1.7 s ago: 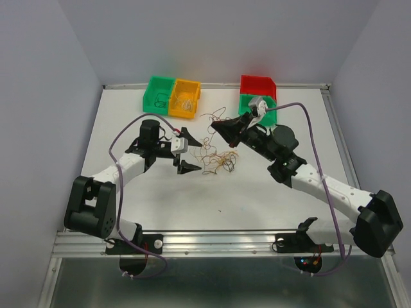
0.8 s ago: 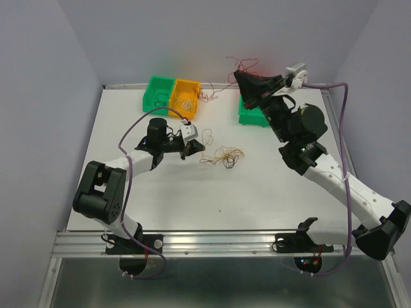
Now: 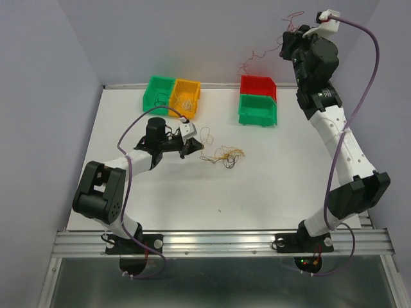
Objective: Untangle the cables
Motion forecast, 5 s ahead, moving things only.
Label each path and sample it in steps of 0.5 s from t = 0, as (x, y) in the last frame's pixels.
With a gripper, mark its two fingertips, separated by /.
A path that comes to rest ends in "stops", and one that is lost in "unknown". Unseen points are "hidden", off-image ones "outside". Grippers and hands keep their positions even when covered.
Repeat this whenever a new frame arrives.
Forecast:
red cable: (274, 45) (264, 71) (262, 89) (261, 106) (259, 112) (259, 112) (257, 122) (256, 129) hidden (258, 129) (258, 129)
long yellow cable: (222, 151) (222, 151) (222, 151) (222, 151) (222, 151) (222, 151) (222, 151) (220, 149) (215, 145) (212, 143) (212, 143)
short yellow cable: (229, 154) (229, 154) (229, 154) (229, 154) (229, 154) (229, 154) (229, 154) (228, 154) (225, 153) (220, 151) (219, 151)
red bin: (258, 88) (258, 88) (258, 88) (258, 88) (258, 88) (258, 88) (261, 97) (262, 104) stops
green bin: (258, 110) (258, 110) (258, 110) (258, 110) (258, 110) (258, 110) (256, 119) (255, 126) stops
robot's left gripper: (204, 147)/(204, 147) (203, 146)/(203, 146) (203, 145)/(203, 145) (203, 145)/(203, 145) (203, 144)/(203, 144) (203, 143)/(203, 143) (203, 143)/(203, 143) (203, 143)/(203, 143) (197, 133)/(197, 133) (194, 131)/(194, 131) (194, 131)/(194, 131)
robot's right gripper: (283, 31)/(283, 31) (270, 61)/(270, 61) (266, 82)/(266, 82) (261, 102)/(261, 102) (255, 105)/(268, 109) (255, 101)/(269, 104) (249, 119)/(262, 121) (246, 127)/(261, 127) (211, 160)/(221, 149) (202, 165)/(209, 156) (207, 156)/(216, 148)

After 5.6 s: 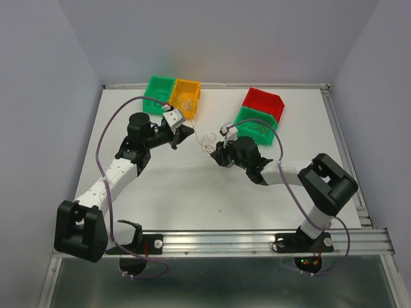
black cable: (223, 157) (224, 154) (246, 152) (244, 162) (236, 167) (230, 172) (229, 173) (230, 174) (232, 176) (220, 155) (216, 149)
long yellow cable: (211, 142) (208, 143) (201, 143) (207, 146) (211, 151) (212, 151) (212, 153) (210, 154) (211, 156) (213, 161) (217, 167)
short yellow cable: (218, 151) (216, 152) (211, 150) (215, 153) (216, 156) (216, 156) (216, 157) (216, 160) (216, 163) (220, 175) (221, 181)
robot's left gripper: (194, 130)/(194, 130) (172, 116)/(172, 116) (145, 106)/(145, 106) (167, 114)/(167, 114) (182, 124)/(182, 124) (178, 107)/(186, 118) (207, 130)/(216, 148) (237, 149)/(240, 168) (242, 164)/(242, 164) (233, 120)/(233, 120) (223, 126)/(223, 126)
robot's right gripper: (209, 155)/(212, 153) (228, 146)/(228, 146) (277, 144)/(277, 144) (257, 154)/(257, 154) (228, 158)/(246, 152) (210, 142)/(229, 136) (242, 156)/(263, 157) (271, 149)/(290, 157) (270, 152)/(290, 159) (247, 160)/(267, 158) (222, 173)/(233, 154)

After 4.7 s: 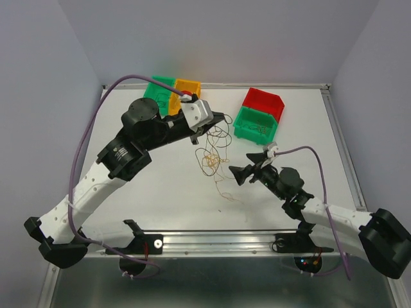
black cable: (215, 145) (216, 153) (215, 157) (214, 150) (183, 131) (126, 96) (147, 82) (156, 89) hidden hidden hidden
long yellow cable: (214, 163) (217, 167) (216, 166) (213, 158) (221, 149) (245, 141) (247, 144) (246, 146) (245, 147) (240, 148) (233, 149)
short yellow cable: (222, 180) (224, 178) (226, 174) (224, 170) (230, 163) (248, 157) (249, 160) (248, 161) (247, 162) (245, 163) (241, 163)
robot's left gripper: (224, 116)/(224, 116) (224, 134)/(224, 134) (224, 137)/(224, 137) (225, 139)/(225, 139) (174, 101)/(174, 101) (105, 77)/(105, 77) (132, 58)/(132, 58) (145, 71)/(145, 71) (158, 80)/(158, 80) (158, 88)/(158, 88) (148, 86)/(163, 90)
robot's right gripper: (228, 166)/(244, 155) (225, 180)/(233, 157) (219, 181)/(228, 159) (211, 173)/(219, 152) (220, 151)/(220, 151) (254, 139)/(254, 139) (251, 146)/(251, 146) (249, 148)/(249, 148) (248, 149)/(248, 149) (248, 149)/(248, 149) (230, 151)/(231, 150)

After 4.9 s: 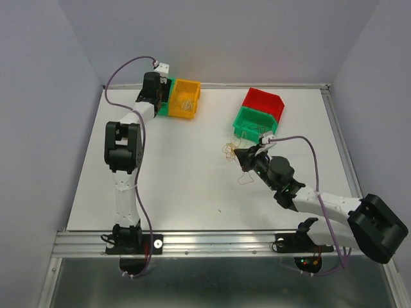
long yellow cable: (234, 150) (226, 148) (227, 140) (228, 133) (229, 126) (236, 125) (224, 126) (188, 131) (180, 144) (183, 154) (183, 151)
short yellow cable: (242, 163) (238, 163) (238, 158) (237, 153) (237, 149) (248, 146) (257, 151) (224, 153) (183, 152) (187, 164) (186, 163)
robot's left gripper: (150, 90)/(163, 93) (175, 89)/(193, 99) (195, 126)/(207, 138) (209, 129)/(217, 148) (224, 137)/(231, 153) (222, 135)/(222, 135) (162, 101)/(162, 101) (157, 100)/(157, 100) (166, 112)/(166, 112) (169, 119)/(169, 119) (168, 118)/(168, 118)
robot's right gripper: (234, 149)/(234, 149) (227, 151)/(227, 151) (238, 131)/(238, 131) (235, 120)/(235, 120) (231, 121)/(231, 121) (255, 121)/(255, 121) (300, 142)/(300, 142) (292, 143)/(301, 147) (222, 167)/(237, 155) (200, 175)/(205, 155) (189, 182)/(192, 163)

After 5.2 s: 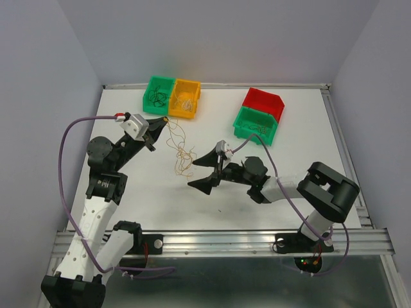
long yellow cable: (182, 151) (180, 149) (179, 147) (176, 144) (174, 142) (173, 141) (173, 140) (170, 139) (171, 139) (165, 137) (144, 130)
short yellow cable: (186, 162) (184, 161) (183, 159) (181, 158) (180, 157) (179, 156) (179, 154) (176, 150) (176, 150) (188, 152) (221, 155)
robot's left gripper: (167, 118)/(167, 118) (166, 118)/(166, 118) (164, 116)/(164, 116) (156, 111)/(156, 111) (154, 110)/(154, 110) (154, 110)/(154, 110) (151, 109)/(151, 109) (149, 109)/(149, 109) (150, 109)/(150, 109) (150, 109)/(150, 109) (124, 103)/(124, 103)
robot's right gripper: (187, 182)/(191, 163) (177, 179)/(183, 162) (175, 176)/(181, 163) (177, 181)/(185, 167) (179, 161)/(193, 147) (162, 165)/(177, 152) (170, 159)/(187, 151) (171, 163)/(188, 155) (162, 162)/(178, 154) (170, 153)/(171, 152) (210, 152)/(210, 152)

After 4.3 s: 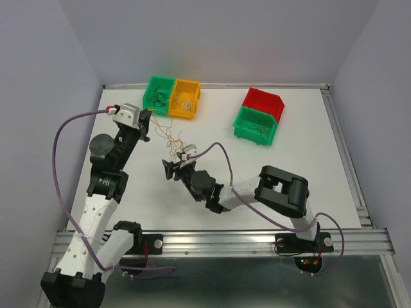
long yellow cable: (171, 139) (151, 132) (131, 125) (120, 121) (142, 126) (150, 130) (155, 130) stops
short yellow cable: (177, 151) (210, 154) (243, 158) (268, 154) (267, 121) (275, 97) (264, 101) (255, 101) stops
robot's left gripper: (150, 109)/(150, 109) (140, 104)/(140, 104) (96, 100)/(96, 100) (104, 100)/(104, 100) (120, 105)/(120, 105) (130, 106)/(130, 106) (134, 106)/(134, 106) stops
robot's right gripper: (163, 158)/(177, 152) (186, 156)/(186, 156) (265, 144)/(265, 144) (269, 150)/(269, 150) (262, 97)/(262, 97) (276, 62)/(276, 62) (266, 78)/(266, 78) (265, 102)/(265, 102) (265, 101)/(265, 101) (265, 102)/(265, 102) (263, 104)/(270, 106)

